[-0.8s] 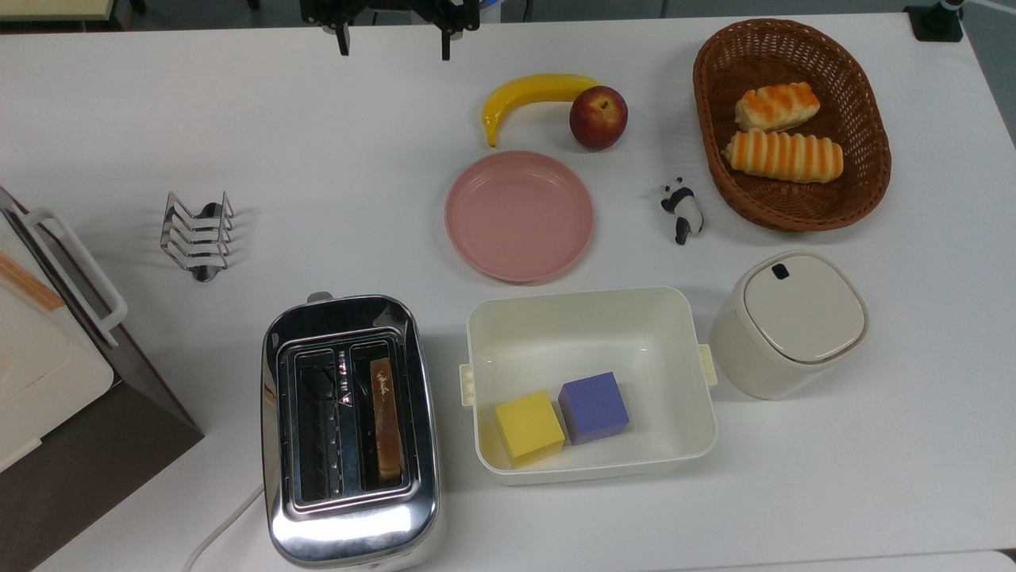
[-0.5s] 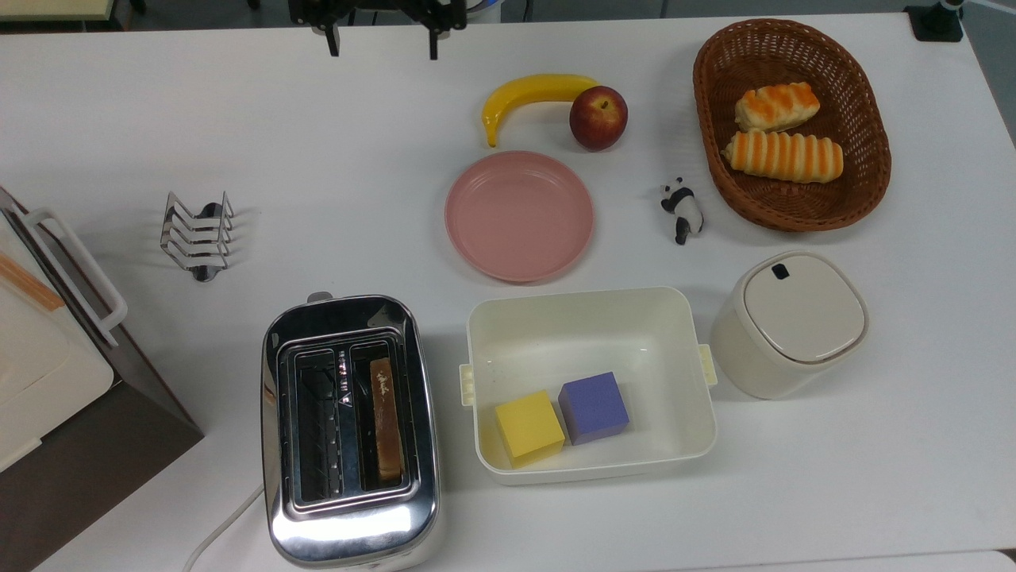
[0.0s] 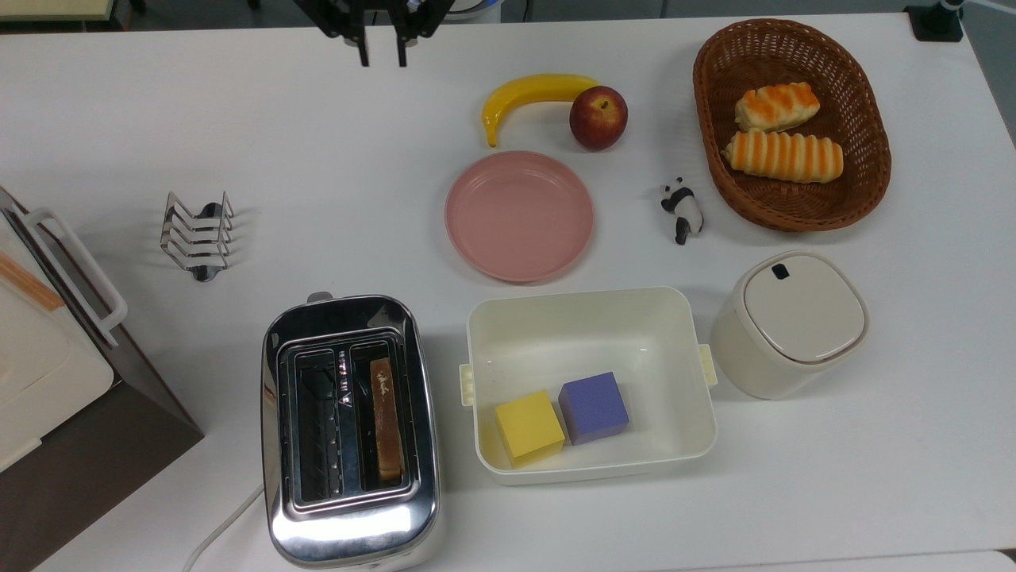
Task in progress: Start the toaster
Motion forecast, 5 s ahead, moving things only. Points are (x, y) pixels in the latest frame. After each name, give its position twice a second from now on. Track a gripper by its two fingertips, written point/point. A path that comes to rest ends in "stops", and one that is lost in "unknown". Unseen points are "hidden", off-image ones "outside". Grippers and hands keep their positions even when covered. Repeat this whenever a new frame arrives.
gripper: (367, 61)/(405, 61) (385, 73)/(385, 73) (318, 144)/(319, 144) (308, 235)/(309, 235) (313, 284)/(314, 284) (321, 298)/(322, 298) (327, 313)/(328, 313) (330, 320)/(331, 320) (330, 320)/(331, 320) (324, 319)/(325, 319) (309, 271)/(310, 271)

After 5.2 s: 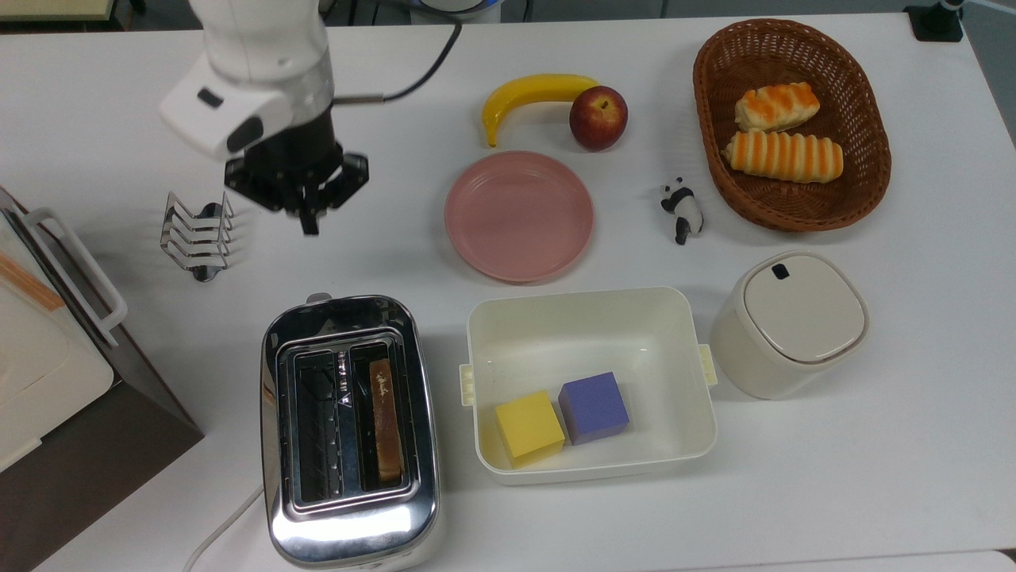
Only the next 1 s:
gripper: (312, 231)/(313, 231) (371, 153)/(372, 153) (404, 69)/(412, 69)

